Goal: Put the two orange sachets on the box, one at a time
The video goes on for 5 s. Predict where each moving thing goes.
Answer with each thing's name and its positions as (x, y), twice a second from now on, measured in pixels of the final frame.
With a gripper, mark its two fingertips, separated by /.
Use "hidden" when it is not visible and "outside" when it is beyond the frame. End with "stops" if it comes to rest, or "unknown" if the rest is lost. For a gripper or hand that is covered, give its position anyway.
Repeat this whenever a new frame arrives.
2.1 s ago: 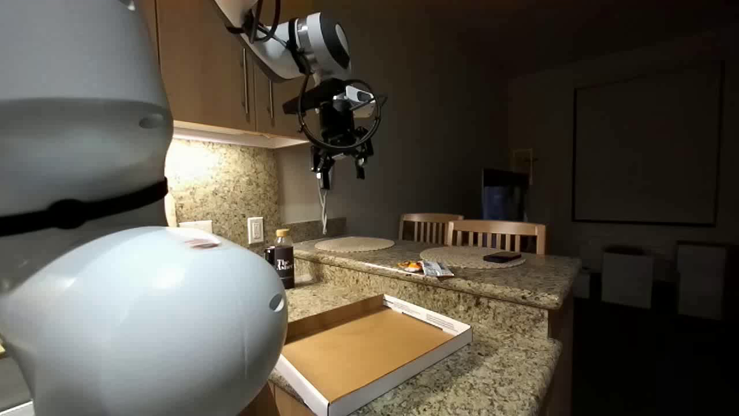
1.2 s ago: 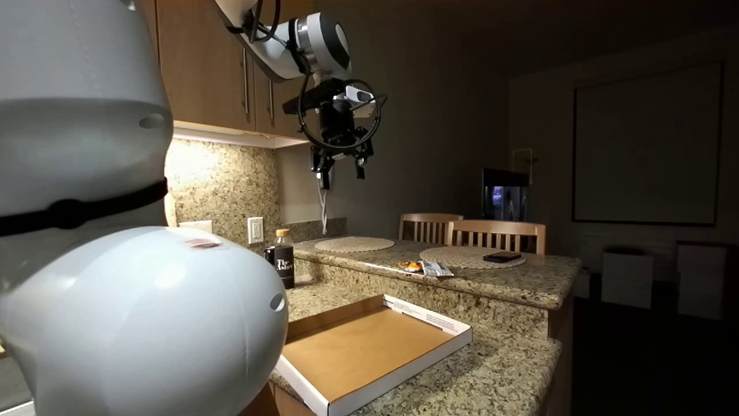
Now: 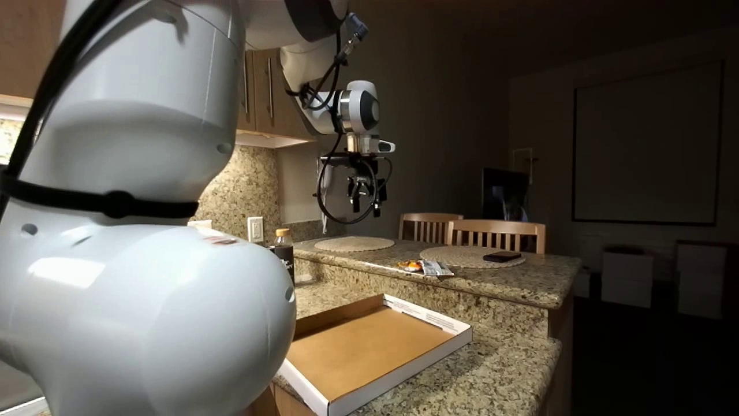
gripper: (377, 217)/(358, 213) (383, 231)/(366, 227) (408, 257)/(389, 254) (425, 272)/(405, 271) (437, 272)/(417, 273) (441, 275)/(426, 276) (434, 276)/(430, 276) (433, 275)/(432, 275) (437, 275)/(427, 276) (446, 272)/(427, 275) (445, 272)/(436, 274)

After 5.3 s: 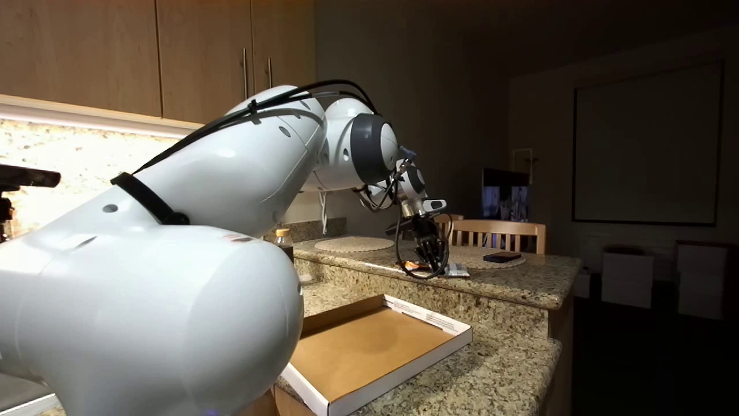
silver-backed sachet: (453, 269) (452, 269) (435, 266) (413, 275) (388, 320) stops
gripper: (444, 274)/(440, 274) (442, 273)/(441, 274) (423, 260)/(422, 260) (405, 257)/(405, 257) (394, 262)/(394, 261) (401, 269)/(401, 266) (384, 268)/(384, 255) (379, 245)/(378, 228) (383, 244)/(381, 227) (393, 248)/(385, 235) (399, 263)/(390, 250)

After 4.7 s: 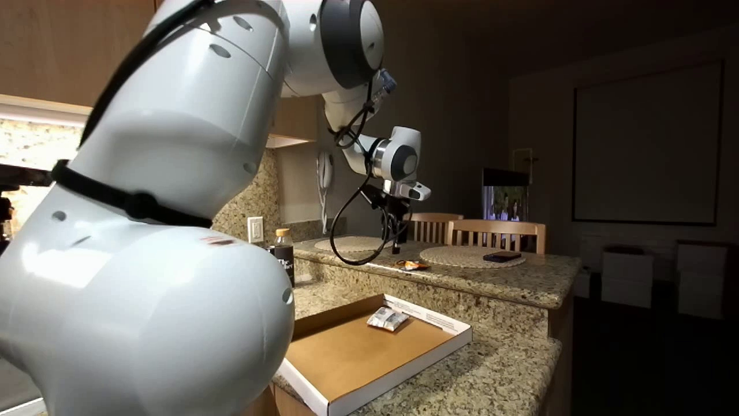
gripper: (396, 253)/(386, 241) (400, 267)/(390, 254) (394, 271)/(384, 259) (392, 270)/(385, 261) (391, 273)/(389, 270) (394, 268)/(393, 268) (393, 243)/(392, 242) (396, 251)/(392, 245) (399, 270)/(391, 259) (403, 275)/(399, 266) (401, 270)/(400, 267)

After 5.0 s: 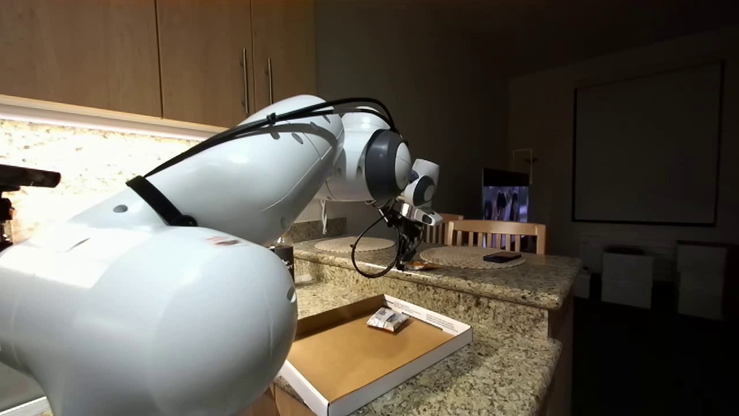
orange sachet: (418, 265) (419, 265) (421, 265) (421, 265) (422, 265) (422, 265) (416, 268) (404, 293) (404, 302) stops
gripper: (401, 270)/(400, 267) (401, 269)/(401, 268) (403, 247)/(403, 246) (409, 231)/(409, 228) (427, 245)/(425, 233) (430, 264)/(427, 246) (420, 267)/(419, 249) (411, 285)/(415, 269) (417, 295)/(428, 278) (397, 288)/(406, 270) (402, 298)/(407, 280)

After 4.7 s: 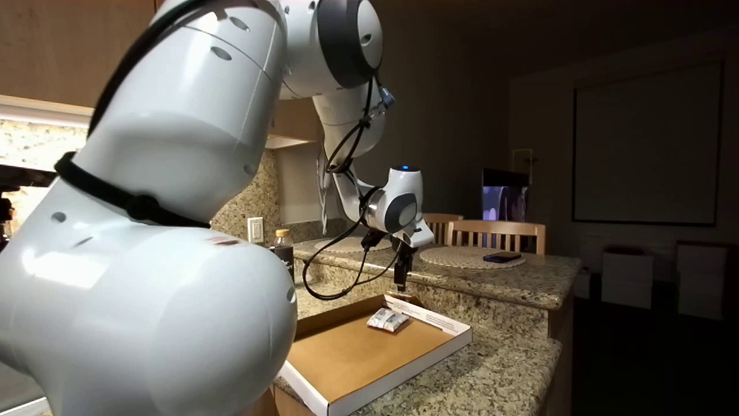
silver-backed sachet: (388, 320) (389, 319) (390, 319) (391, 317) (389, 318) (383, 319) (379, 326) (372, 334) stops
orange sachet: (404, 303) (405, 303) (405, 302) (404, 300) (400, 300) (391, 301) (380, 310) (372, 332) stops
gripper: (402, 289)/(408, 271) (402, 304)/(407, 286) (410, 305)/(413, 295) (410, 299)/(410, 299) (408, 297)/(408, 297) (394, 295)/(394, 295) (381, 308)/(382, 307) (373, 333)/(387, 321) (407, 337)/(418, 308) (368, 318)/(368, 291) (341, 282)/(327, 269)

